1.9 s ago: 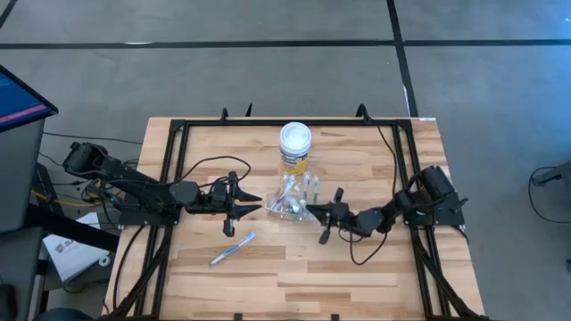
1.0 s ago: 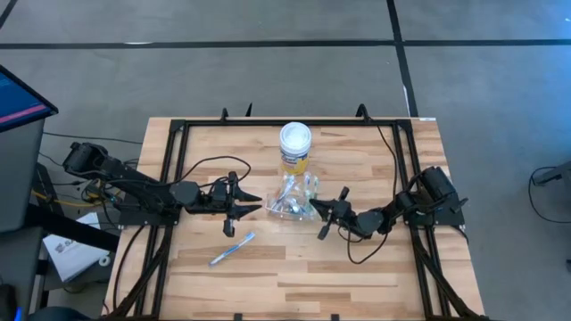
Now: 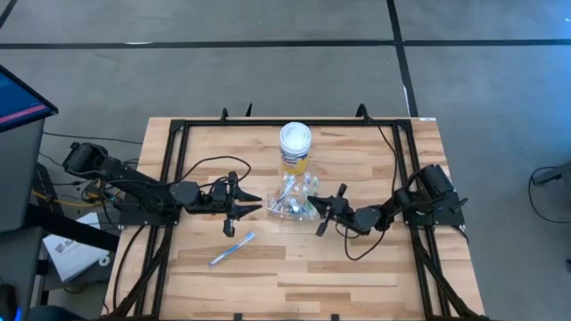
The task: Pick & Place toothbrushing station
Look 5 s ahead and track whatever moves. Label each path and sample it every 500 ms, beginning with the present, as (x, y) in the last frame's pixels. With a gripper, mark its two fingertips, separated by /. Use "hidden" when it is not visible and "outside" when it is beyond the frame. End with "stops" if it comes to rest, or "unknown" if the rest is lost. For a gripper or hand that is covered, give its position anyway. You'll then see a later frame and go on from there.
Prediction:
robot's left gripper: (262, 200)/(262, 206) (262, 200)/(262, 206) (261, 212)/(261, 217) (248, 229)/(248, 233) (237, 238)/(237, 246) (236, 237)/(237, 245) (239, 239)/(240, 246) stops
robot's right gripper: (308, 197)/(308, 197) (311, 199)/(316, 192) (325, 188)/(334, 180) (333, 179)/(341, 172) stops

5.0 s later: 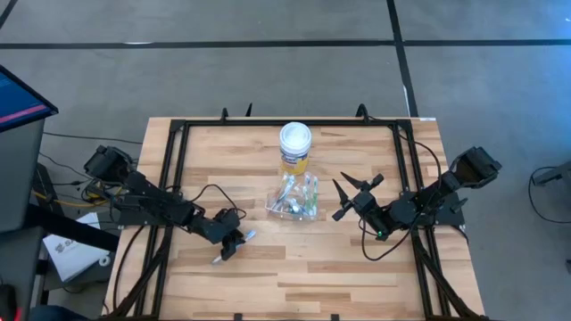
blue and white toothbrush: (234, 247) (233, 245) (240, 232) (248, 218) (254, 206) (258, 197) (264, 192) (270, 189) (279, 191) (283, 194) (277, 194)
robot's left gripper: (242, 239)/(243, 244) (243, 242)/(243, 242) (251, 229)/(251, 229) (258, 212)/(258, 212) (262, 202)/(262, 202) (266, 193)/(266, 193) (271, 187)/(271, 187) (272, 181)/(272, 181) (283, 184)/(283, 184) (287, 188)/(287, 188) (279, 188)/(279, 188)

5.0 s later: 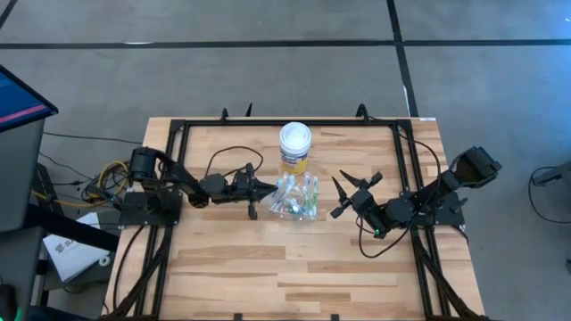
robot's left gripper: (279, 188)/(279, 188) (272, 188)/(272, 188) (271, 189)/(271, 189) (271, 189)/(271, 190) (268, 187)/(268, 191) (253, 182)/(254, 187) (249, 180)/(249, 184) (245, 178)/(246, 183) (239, 177)/(239, 182) stops
robot's right gripper: (332, 177)/(339, 171) (332, 177)/(339, 172) (332, 177)/(339, 172) (332, 177)/(339, 172) (332, 177)/(338, 172) (332, 177)/(338, 172) (334, 177)/(341, 171) (349, 178)/(354, 173) (348, 179)/(353, 173) (360, 168)/(364, 163) (370, 166)/(373, 161)

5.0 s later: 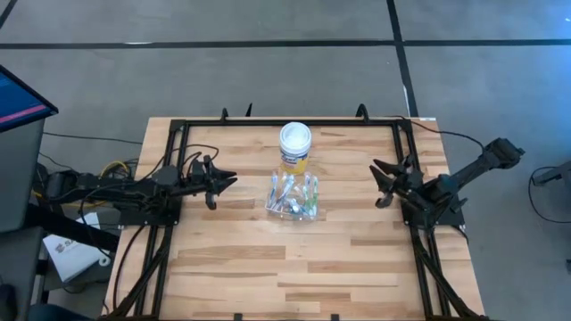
robot's left gripper: (237, 174)/(237, 178) (237, 173)/(237, 178) (236, 173)/(236, 177) (235, 175)/(235, 179) (234, 177)/(234, 181) (225, 175)/(225, 180) stops
robot's right gripper: (370, 166)/(373, 161) (359, 171)/(361, 165) (358, 166)/(360, 160) (361, 172)/(363, 167) (365, 178)/(367, 173) (370, 183)/(372, 177) (368, 183)/(370, 178) (367, 176)/(370, 170) (370, 163)/(374, 159) stops

